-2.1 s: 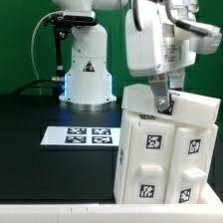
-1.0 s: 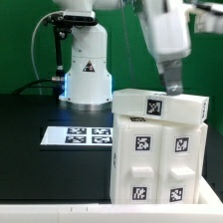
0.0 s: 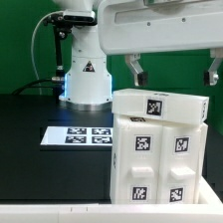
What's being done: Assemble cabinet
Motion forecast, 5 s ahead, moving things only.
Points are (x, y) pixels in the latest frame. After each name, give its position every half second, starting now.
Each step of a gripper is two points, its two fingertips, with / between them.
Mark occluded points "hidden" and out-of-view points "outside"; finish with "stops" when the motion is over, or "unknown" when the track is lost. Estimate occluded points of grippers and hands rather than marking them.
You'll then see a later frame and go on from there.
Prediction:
white cabinet top: (160, 106) (160, 106) (160, 106) (160, 106) (160, 107) (163, 108) (165, 109) (168, 110) (169, 110) stops
white cabinet body with doors: (158, 163) (158, 163) (158, 163) (158, 163) (156, 163) (159, 164) (162, 165) (164, 166) (165, 166) stops
gripper: (147, 85)/(204, 84) (143, 88)/(199, 82) (146, 90)/(184, 84) (145, 109)/(174, 102) (144, 108)/(171, 104) (141, 106)/(180, 107) (145, 105)/(183, 109) (151, 105)/(179, 111) (164, 107)/(173, 113) (162, 94)/(185, 103) (158, 93)/(200, 99)

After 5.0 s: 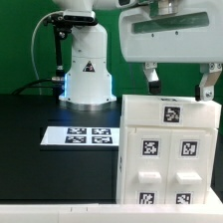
white cabinet top: (171, 111) (171, 111) (171, 111) (171, 111) (171, 111) (171, 111) (168, 111) (167, 111) (170, 110) (170, 110) (166, 111)
gripper: (158, 93)/(200, 99) (159, 85)/(221, 85) (165, 87)/(218, 84) (168, 88)/(207, 87) (171, 94)/(182, 92) (175, 107)/(174, 101) (169, 113)/(173, 108) (162, 111)/(178, 109) (153, 108)/(187, 111) (148, 108)/(190, 112) (144, 109)/(184, 114)

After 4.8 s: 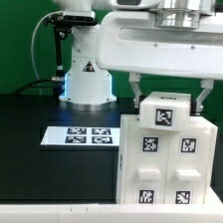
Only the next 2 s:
white cabinet top: (166, 110) (165, 111) (167, 112) (169, 112) (170, 113)
gripper: (144, 108)/(186, 113) (148, 109)/(182, 115) (158, 111)/(172, 118) (164, 112)/(167, 120) (174, 81)/(185, 84)

